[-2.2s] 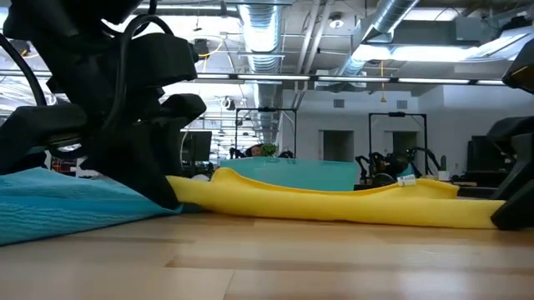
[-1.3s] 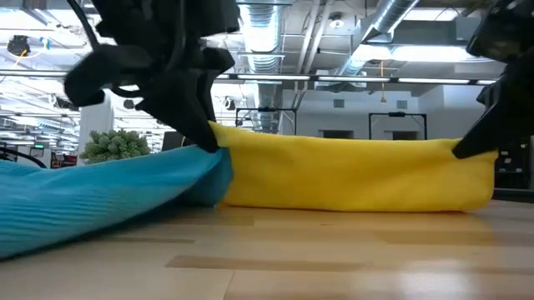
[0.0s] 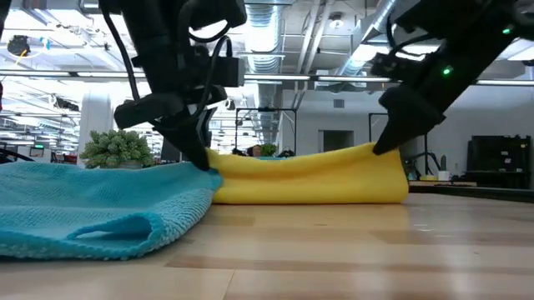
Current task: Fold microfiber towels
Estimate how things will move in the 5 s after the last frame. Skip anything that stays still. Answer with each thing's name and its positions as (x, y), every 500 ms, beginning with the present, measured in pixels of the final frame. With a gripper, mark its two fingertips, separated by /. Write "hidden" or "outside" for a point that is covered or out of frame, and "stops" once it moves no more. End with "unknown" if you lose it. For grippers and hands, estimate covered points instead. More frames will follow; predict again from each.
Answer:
yellow microfiber towel: (310, 178) (305, 179) (304, 181) (305, 185) (303, 187) (299, 187) (299, 188) (299, 188) (299, 188) (301, 192) (296, 193)
blue microfiber towel: (98, 208) (98, 207) (99, 205) (100, 205) (88, 206) (70, 207) (60, 201) (55, 196) stops
robot's left gripper: (206, 168)/(205, 169) (207, 168)/(207, 169) (213, 165)/(207, 172) (185, 165)/(176, 177) (138, 189)/(121, 204) (59, 201)/(34, 222) (130, 69)/(131, 70) (253, 85)/(260, 79) (260, 130)/(264, 126) (246, 188)/(251, 191) (239, 199)/(243, 202)
robot's right gripper: (376, 153)/(376, 153) (370, 165)/(372, 164) (369, 171)/(373, 169) (366, 172)/(375, 169) (351, 142)/(360, 143) (346, 196)/(353, 193) (341, 167)/(347, 167) (340, 178)/(348, 176) (337, 190)/(345, 188) (333, 162)/(341, 162) (336, 198)/(346, 196)

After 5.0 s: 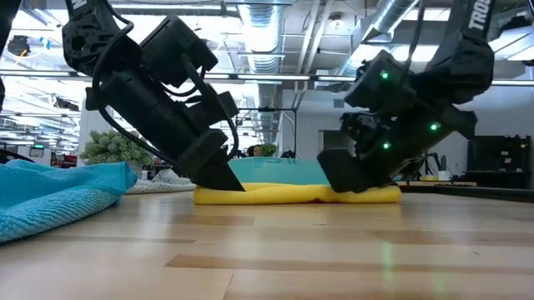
yellow microfiber towel: (296, 193) (313, 195) (324, 197) (324, 197) (326, 196) (301, 187) (278, 178) (291, 178) (304, 178) (303, 176) (297, 175)
robot's left gripper: (239, 199)/(243, 202) (245, 201)/(244, 206) (255, 196)/(255, 200) (256, 195)/(256, 199) (258, 193)/(257, 197) (260, 192)/(259, 195) (265, 180)/(266, 181) (213, 176)/(211, 177) (229, 212)/(229, 212) (258, 202)/(258, 202) (263, 196)/(263, 196)
robot's right gripper: (336, 198)/(346, 196) (352, 143)/(362, 144) (422, 164)/(441, 173) (408, 199)/(440, 209) (419, 202)/(429, 205) (392, 177)/(393, 178) (344, 130)/(345, 131) (354, 138)/(356, 140) (344, 130)/(346, 132) (317, 108)/(319, 110) (286, 128)/(289, 131)

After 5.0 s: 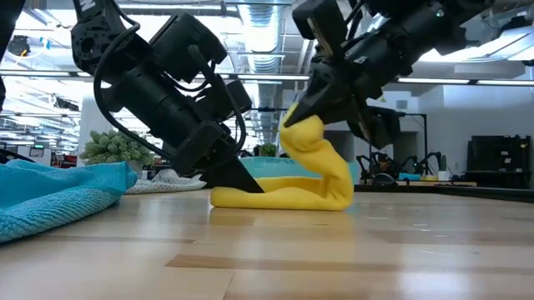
yellow microfiber towel: (297, 175) (286, 178) (284, 180) (283, 177) (283, 177) (282, 182) (277, 183) (273, 184) (269, 186) (268, 186) (258, 187)
robot's left gripper: (263, 196)/(263, 196) (265, 194)/(265, 195) (265, 194)/(265, 194) (265, 194)/(265, 194) (264, 195)/(265, 195) (258, 188)/(258, 188) (244, 107)/(244, 107) (265, 160)/(265, 160) (245, 189)/(245, 189) (258, 144)/(258, 144) (234, 194)/(234, 194)
robot's right gripper: (286, 128)/(289, 131) (258, 138)/(261, 142) (262, 146)/(269, 154) (252, 117)/(273, 144) (309, 143)/(326, 153) (313, 193)/(322, 196) (305, 188)/(313, 191) (304, 171)/(313, 175) (303, 197)/(311, 198) (300, 130)/(307, 133) (299, 201)/(305, 199)

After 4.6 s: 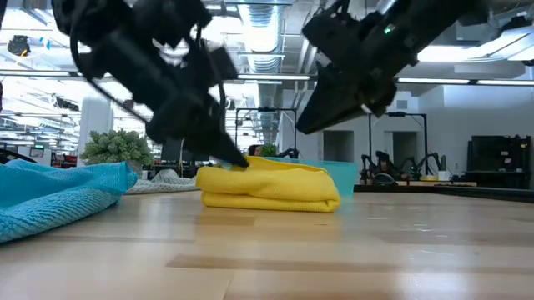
yellow microfiber towel: (268, 187) (255, 187) (258, 187) (260, 187) (259, 186) (256, 188) (255, 190) (266, 187) (266, 129) (281, 137) (301, 165)
robot's left gripper: (249, 167)/(249, 167) (235, 193)/(235, 193) (250, 121)/(250, 121) (234, 208)/(234, 208) (230, 200)/(230, 200) (226, 203)/(226, 203) (225, 204)/(225, 204) (221, 152)/(221, 152) (191, 69)/(191, 69) (185, 78)/(185, 78) (185, 79)/(185, 79)
robot's right gripper: (297, 131)/(303, 133) (298, 199)/(305, 197) (284, 140)/(290, 141) (289, 205)/(294, 204) (282, 125)/(290, 126) (264, 189)/(283, 194) (261, 214)/(271, 216) (265, 201)/(266, 202) (267, 125)/(268, 126) (299, 131)/(301, 131) (306, 166)/(309, 166)

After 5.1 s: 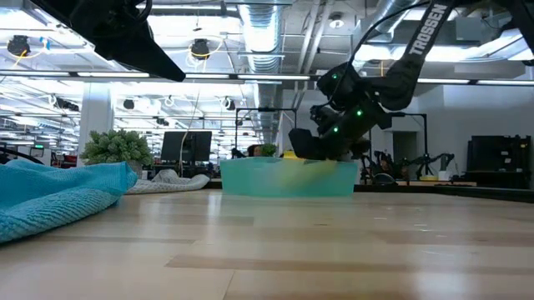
yellow microfiber towel: (305, 170) (314, 178) (319, 182) stops
blue microfiber towel: (55, 196) (55, 196) (55, 196) (56, 197) (58, 200) (61, 203) (115, 166) (162, 134) (176, 126) (191, 118) (241, 111)
robot's left gripper: (185, 79)/(185, 79) (185, 79)/(185, 79) (155, 105)/(155, 105) (106, 115)/(88, 108) (43, 161)/outside (50, 232)/outside (196, 121)/(196, 122) (251, 37)/(251, 38) outside outside outside
robot's right gripper: (304, 166)/(307, 166) (308, 158)/(322, 151) (302, 151)/(313, 148) (271, 111)/(281, 122) (255, 83)/(261, 100) (259, 84)/(264, 102) (272, 75)/(277, 100) (260, 52)/(276, 71) (250, 62)/(265, 76) (256, 110)/(266, 113) outside

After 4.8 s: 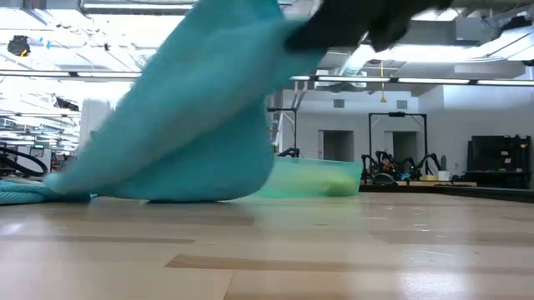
blue microfiber towel: (200, 112) (302, 109) (310, 104) (304, 99) (312, 96) (347, 133) (382, 170) (396, 186) (396, 189) stops
robot's left gripper: outside outside outside (261, 8)/(261, 8) (247, 5)/(247, 5) (207, 129)/(205, 135) (224, 39)/(223, 51) (352, 79)/(357, 81) (348, 159)/(359, 171) (346, 171)/(363, 189) (325, 148)/(339, 168)
robot's right gripper: (288, 44)/(289, 45) outside (368, 17)/(368, 17) outside outside (430, 57)/(430, 57) (481, 82)/(480, 82) outside outside outside outside

